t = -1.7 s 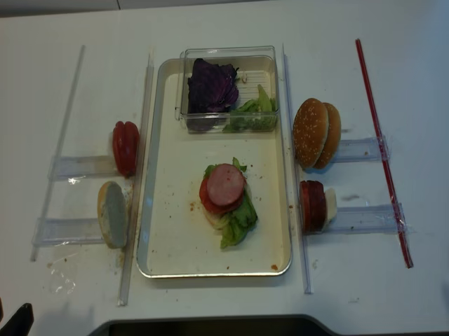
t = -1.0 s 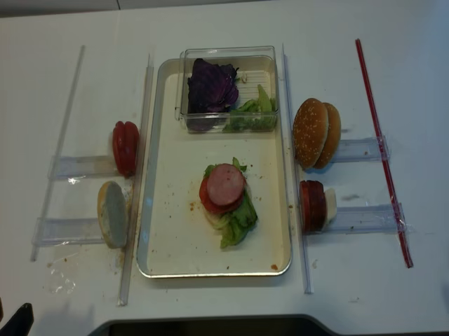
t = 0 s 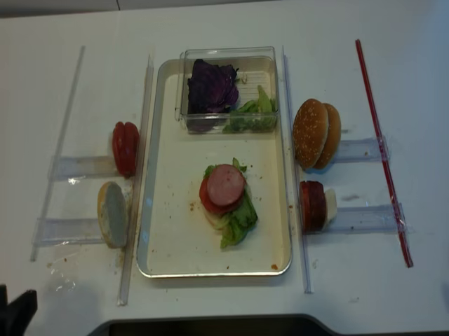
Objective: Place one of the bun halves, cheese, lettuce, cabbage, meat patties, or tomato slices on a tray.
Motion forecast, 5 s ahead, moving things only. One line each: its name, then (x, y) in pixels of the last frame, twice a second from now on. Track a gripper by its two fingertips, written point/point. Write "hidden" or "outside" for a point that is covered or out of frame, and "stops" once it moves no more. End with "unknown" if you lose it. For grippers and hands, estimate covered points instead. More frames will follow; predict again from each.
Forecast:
black robot gripper: (4, 286)/(33, 291) (21, 198)/(49, 201) (39, 111)/(66, 110) (51, 65)/(80, 62) (74, 68)/(105, 65) (130, 69)/(161, 67) (177, 74)/(206, 73) (190, 84)/(218, 81) (195, 92)/(222, 89) (199, 100)/(219, 98) (206, 93)/(213, 92)

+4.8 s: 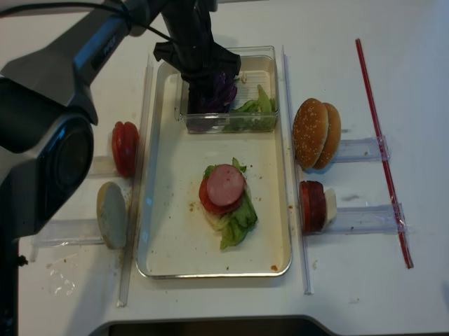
purple cabbage leaf: (212, 85) (214, 73) (216, 60) (214, 63) (215, 86) (222, 170) (221, 176) (219, 181) stops
black robot gripper: (205, 98)/(212, 97) (208, 83)/(215, 82) (212, 69)/(217, 66) (209, 76)/(216, 73) (209, 102)/(216, 99) (218, 185)/(225, 182) (216, 190)/(223, 187) (213, 195)/(220, 192) (215, 195)/(222, 192) (211, 193)/(231, 193) (202, 190)/(240, 194)

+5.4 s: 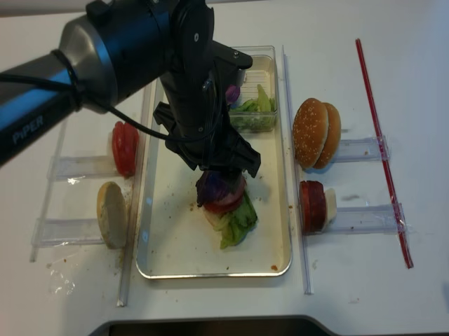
black robot gripper: (201, 186)/(234, 192) (203, 177)/(237, 184) (185, 144)/(223, 152) (138, 99)/(182, 107) (78, 87)/(126, 90) (38, 83)/(88, 84) (27, 111)/(72, 111) (8, 172)/(44, 171) (0, 239)/(19, 238) (0, 295)/(9, 295) (0, 316)/(23, 315)

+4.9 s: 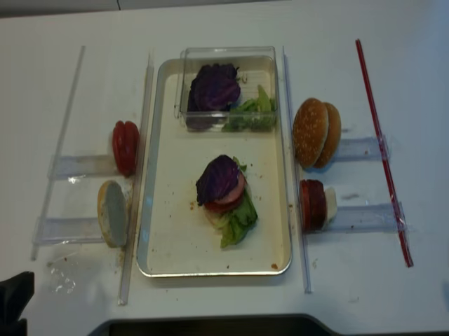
black robot gripper: (0, 322)/(24, 321) (0, 283)/(16, 287) (0, 308)/(28, 312) (0, 306)/(32, 310) (0, 304)/(35, 308) stops

